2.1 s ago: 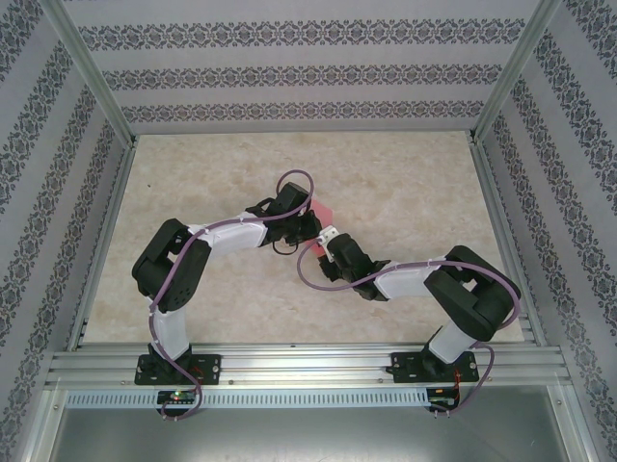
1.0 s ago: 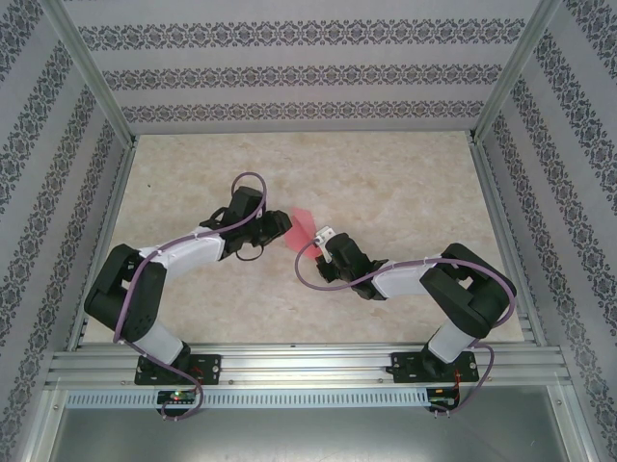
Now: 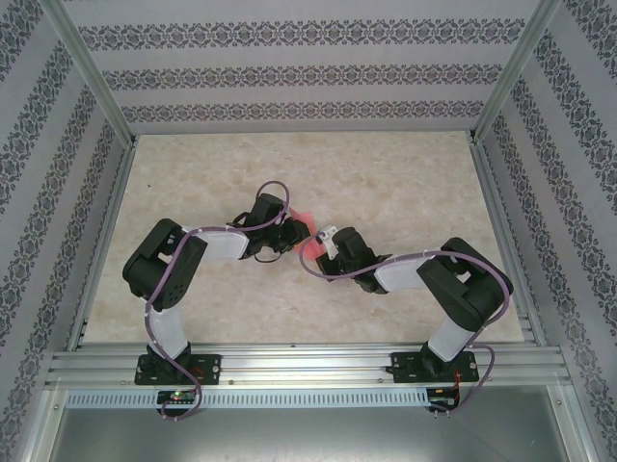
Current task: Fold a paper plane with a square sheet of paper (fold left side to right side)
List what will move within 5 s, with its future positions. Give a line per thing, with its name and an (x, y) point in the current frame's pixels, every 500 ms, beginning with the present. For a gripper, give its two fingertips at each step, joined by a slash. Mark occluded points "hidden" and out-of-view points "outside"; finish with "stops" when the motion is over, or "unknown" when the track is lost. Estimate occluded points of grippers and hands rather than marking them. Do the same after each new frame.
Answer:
robot's right gripper: (319, 259)/(321, 258) (317, 258)/(321, 256) (322, 241)/(334, 237) (313, 222)/(321, 223) (312, 227)/(319, 228) (313, 228)/(317, 229) stops

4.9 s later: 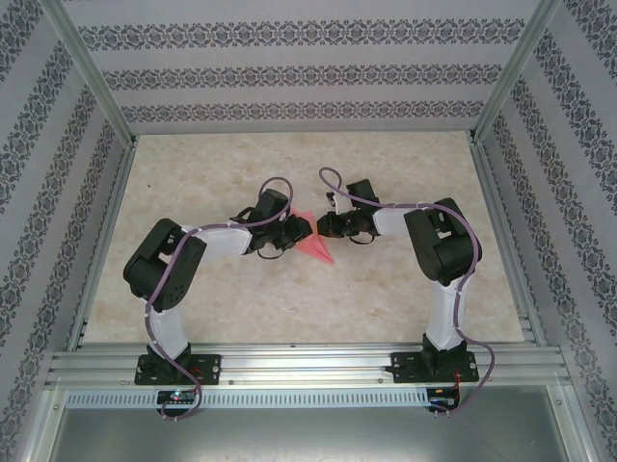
robot's left gripper: (305, 237)/(310, 233) (310, 225)/(314, 222) (308, 229)/(313, 226) stops
robot's right gripper: (316, 230)/(316, 230) (316, 230)/(316, 230) (316, 230)/(316, 230) (314, 228)/(319, 229) (320, 235)/(325, 236) (310, 248)/(314, 249) (312, 252)/(317, 252) (313, 253)/(317, 253) (313, 255)/(317, 255) (314, 256)/(318, 257) (316, 260)/(319, 261)

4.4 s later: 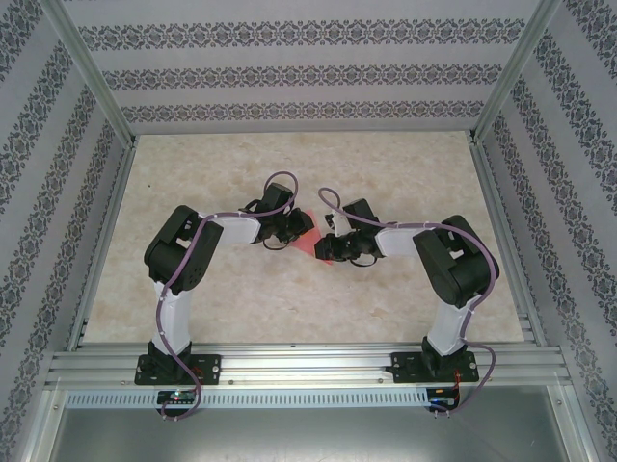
robot's left gripper: (307, 230)/(311, 227) (308, 230)/(312, 228) (308, 230)/(312, 228) (308, 230)/(312, 228) (308, 230)/(312, 228) (308, 230)/(312, 228) (308, 230)/(312, 227) (317, 242)/(321, 240) (319, 245)/(322, 243) (319, 246)/(323, 244) (317, 240)/(320, 237)
robot's right gripper: (314, 256)/(318, 256) (316, 260)/(319, 260) (317, 263)/(320, 264) (324, 274)/(328, 275) (312, 251)/(316, 252) (321, 262)/(322, 262) stops

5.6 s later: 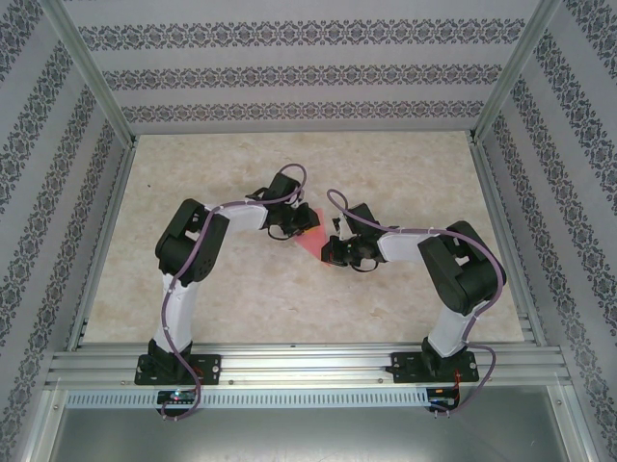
pink folded paper: (309, 233) (309, 232) (311, 234) (313, 235) (313, 236) (314, 237) (316, 217) (315, 184) (321, 185) (324, 190) (321, 200)
robot's left gripper: (312, 227)/(316, 224) (298, 204)/(302, 202) (285, 184)/(292, 180) (273, 202)/(282, 196) (302, 229)/(312, 223) (311, 227)/(318, 223) (317, 211)/(318, 210) (315, 169)/(315, 169) (321, 167)/(321, 166) (322, 177)/(322, 176) (307, 190)/(316, 183)
robot's right gripper: (321, 260)/(322, 260) (321, 260)/(322, 260) (323, 263)/(324, 263) (340, 242)/(350, 245) (347, 251)/(358, 254) (347, 249)/(359, 252) (346, 241)/(356, 246) (339, 228)/(347, 233) (322, 224)/(327, 226) (325, 224)/(327, 224) (327, 232)/(327, 232)

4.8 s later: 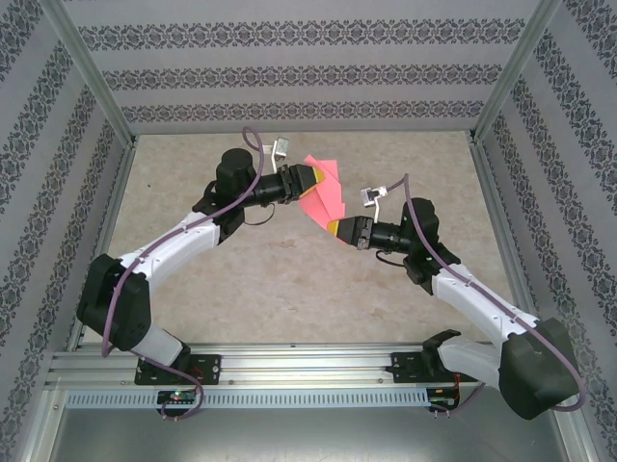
pink folded paper: (323, 196) (318, 205) (319, 222) (314, 245) (314, 250) (314, 250) (314, 250) (317, 249) (321, 247) (324, 247) (322, 254)
robot's left gripper: (320, 181)/(323, 177) (249, 195)/(267, 188) (182, 228)/(206, 214) (178, 230)/(203, 216) (194, 232)/(221, 218) (255, 232)/(277, 223) (289, 245)/(306, 238) (308, 240)/(309, 239) (313, 232)/(313, 232) (315, 233)/(315, 232) (308, 238)/(313, 236)
robot's right gripper: (327, 227)/(327, 227) (327, 239)/(327, 239) (337, 245)/(338, 244) (326, 264)/(329, 258) (312, 288)/(327, 267) (328, 253)/(360, 244) (344, 242)/(369, 247) (347, 243)/(367, 250) (335, 237)/(347, 241) (333, 232)/(337, 234) (333, 238)/(333, 239)

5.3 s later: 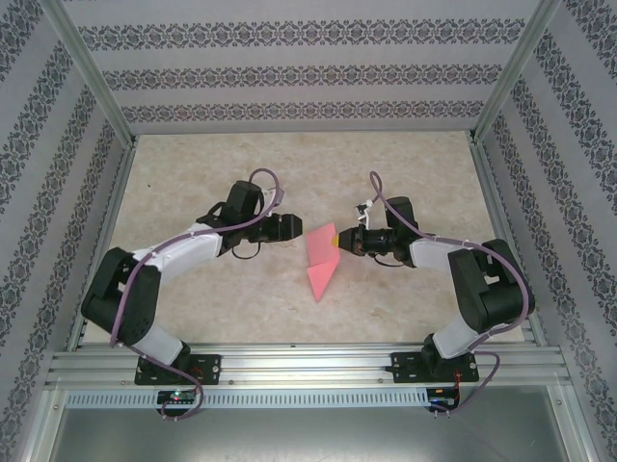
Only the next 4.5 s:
pink folded paper: (322, 259) (324, 259) (325, 265) (324, 267) (323, 269) (320, 269) (316, 269) (313, 269) stops
robot's left gripper: (288, 232)/(303, 229) (308, 269)/(324, 275) (318, 277)/(336, 287) (312, 281)/(330, 291) (314, 284)/(326, 290) (315, 285)/(326, 290) (312, 286)/(323, 291) (308, 286)/(319, 288) stops
robot's right gripper: (332, 243)/(332, 243) (335, 244)/(335, 244) (336, 249)/(336, 249) (334, 252)/(335, 252) (333, 251)/(334, 252) (335, 248)/(342, 254) (343, 257)/(350, 264) (334, 268)/(337, 271) (322, 268)/(325, 271) (317, 269)/(322, 273)

